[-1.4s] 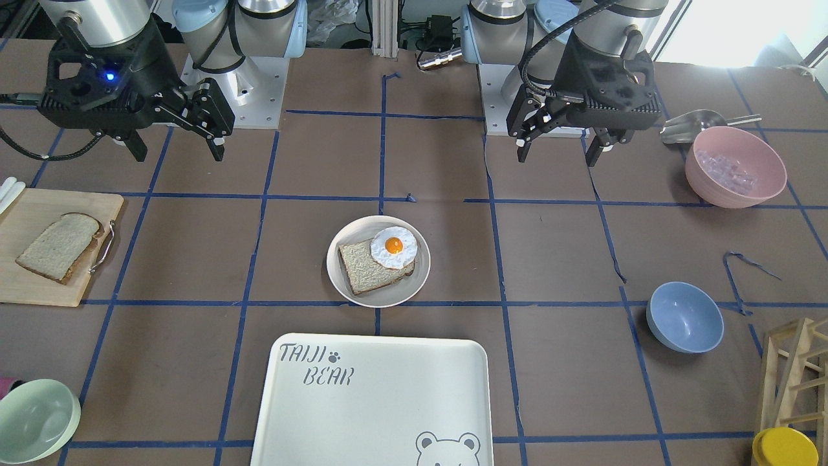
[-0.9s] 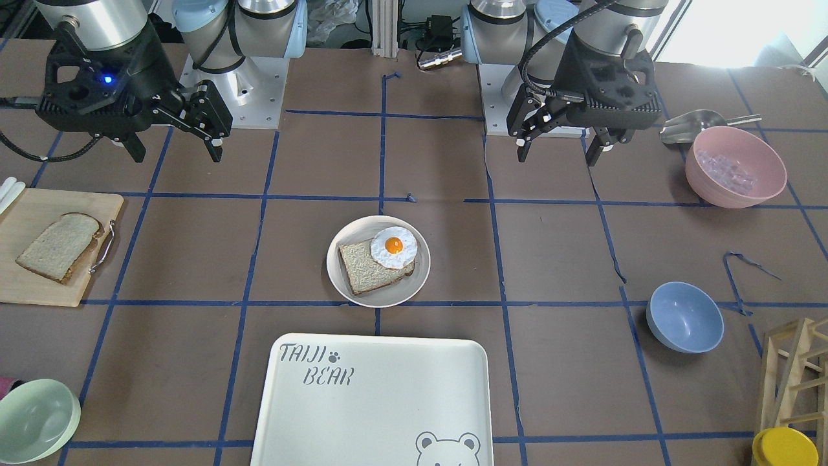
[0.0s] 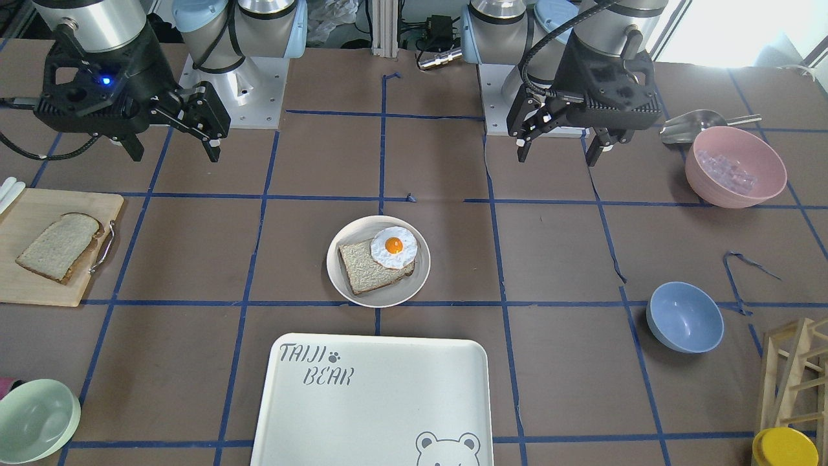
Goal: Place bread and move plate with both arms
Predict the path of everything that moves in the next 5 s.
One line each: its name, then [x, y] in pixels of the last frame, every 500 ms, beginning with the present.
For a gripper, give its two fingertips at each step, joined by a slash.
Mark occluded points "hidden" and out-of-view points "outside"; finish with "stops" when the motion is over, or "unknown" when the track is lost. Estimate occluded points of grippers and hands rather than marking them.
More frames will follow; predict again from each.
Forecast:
robot's right gripper: [214, 157]/[144, 156] [214, 157]/[144, 156] [214, 157]/[144, 155] [214, 157]/[144, 155] [198, 161]/[127, 157] [96, 189]/[30, 183] [68, 213]/[16, 201] [99, 240]/[53, 228] [104, 249]/[63, 238] [106, 247]/[71, 238] [99, 242]/[81, 237]

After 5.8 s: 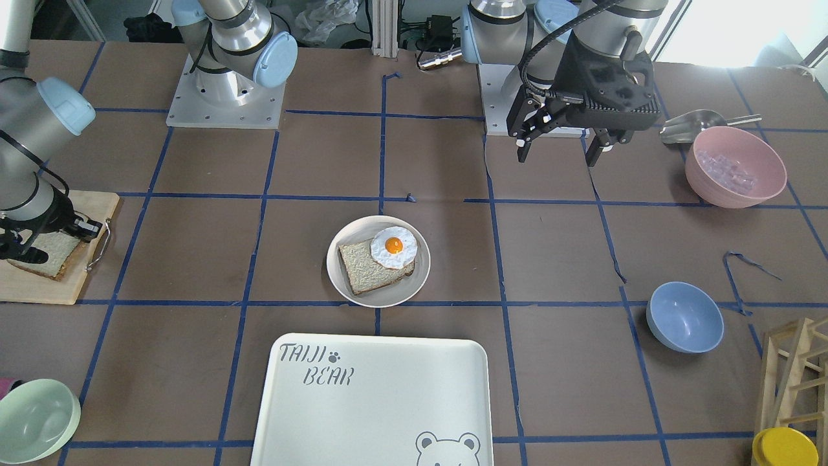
plain bread slice: [52, 245] [53, 244] [54, 244] [54, 243] [54, 243] [54, 243] [53, 243] [52, 242] [47, 242] [39, 242] [104, 232]
robot's right gripper: [89, 238]/[87, 238] [84, 237]/[82, 236] [85, 228]/[84, 228] [89, 227]/[88, 226] [93, 237]/[76, 232] [93, 242]/[77, 237] [92, 241]/[79, 238] [86, 239]/[77, 236] [78, 237]/[76, 236] [61, 221]/[59, 220] [114, 205]/[112, 205]

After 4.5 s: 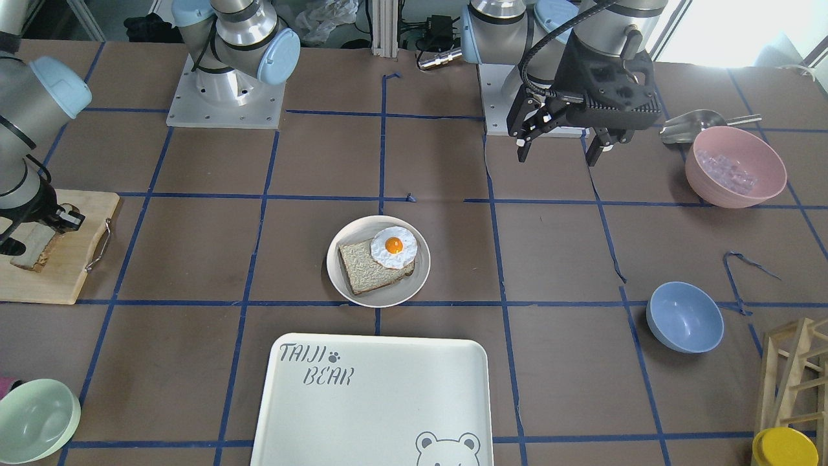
plain bread slice: [39, 242] [111, 231] [267, 230] [342, 237] [363, 249] [370, 260] [373, 257] stops
robot's left gripper: [585, 161]/[523, 159] [585, 161]/[523, 159] [585, 161]/[523, 159] [585, 161]/[523, 159] [585, 161]/[524, 159] [585, 161]/[524, 159] [585, 161]/[524, 158] [586, 158]/[524, 155] [586, 155]/[524, 152] [575, 164]/[517, 162] [511, 205]/[463, 210]
robot's right gripper: [61, 219]/[59, 218] [125, 205]/[123, 204] [302, 201]/[301, 201] [376, 211]/[374, 211] [385, 226]/[383, 226] [389, 233]/[388, 233] [386, 232]/[385, 232] [396, 226]/[382, 226] [384, 243]/[332, 244] [281, 245]/[218, 246] [240, 182]/[168, 184]

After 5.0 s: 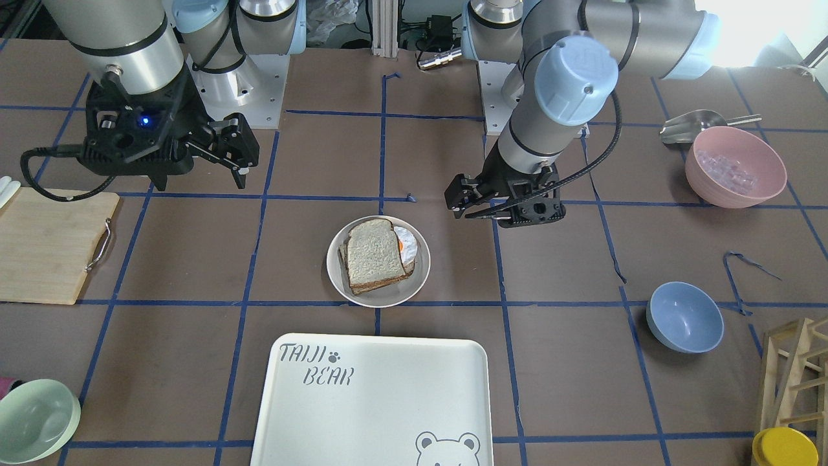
plain bread slice: [375, 255] [375, 255] [375, 255] [380, 252] [384, 250] [379, 250] [375, 273] [372, 312] [370, 349] [369, 375] [369, 399]
round white plate: [378, 261] [378, 261] [378, 261] [380, 255] [382, 251] [381, 255] [379, 280] [376, 320] [374, 359] [373, 383] [371, 406]
bread slice with egg topping: [374, 265] [374, 265] [374, 265] [378, 259] [381, 255] [379, 258] [376, 283] [372, 324] [369, 364] [368, 388] [367, 412]
fried egg: [393, 247] [393, 247] [393, 247] hidden hidden [402, 245] [402, 267] [401, 304] [400, 340] [398, 364] [396, 387]
robot's left gripper: [515, 202]/[467, 207] [466, 237]/[422, 242] [454, 244]/[417, 245] [448, 244]/[422, 245] [435, 247]/[433, 247] [435, 246]/[432, 246] [437, 250]/[435, 250] [440, 285]/[438, 285] [433, 343]/[431, 344] [431, 372]/[429, 372] [448, 374]/[428, 379]

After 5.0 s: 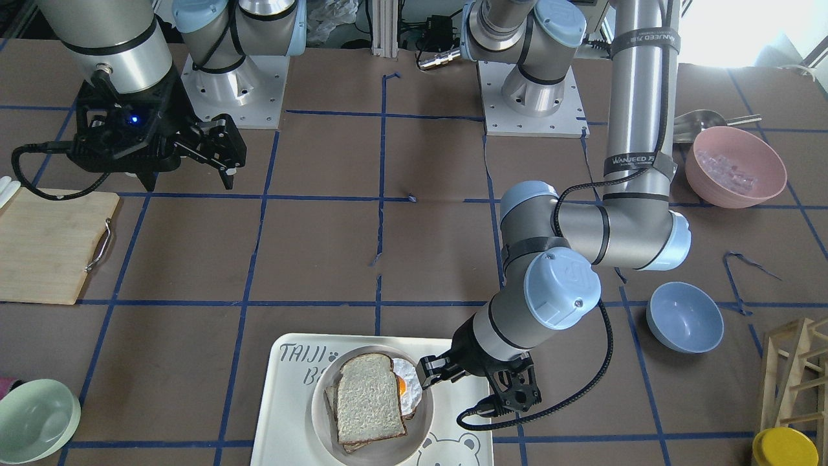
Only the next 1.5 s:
robot's left gripper: [445, 375]/[428, 380] [480, 307]/[429, 316] [526, 186]/[467, 188] [552, 145]/[491, 143]

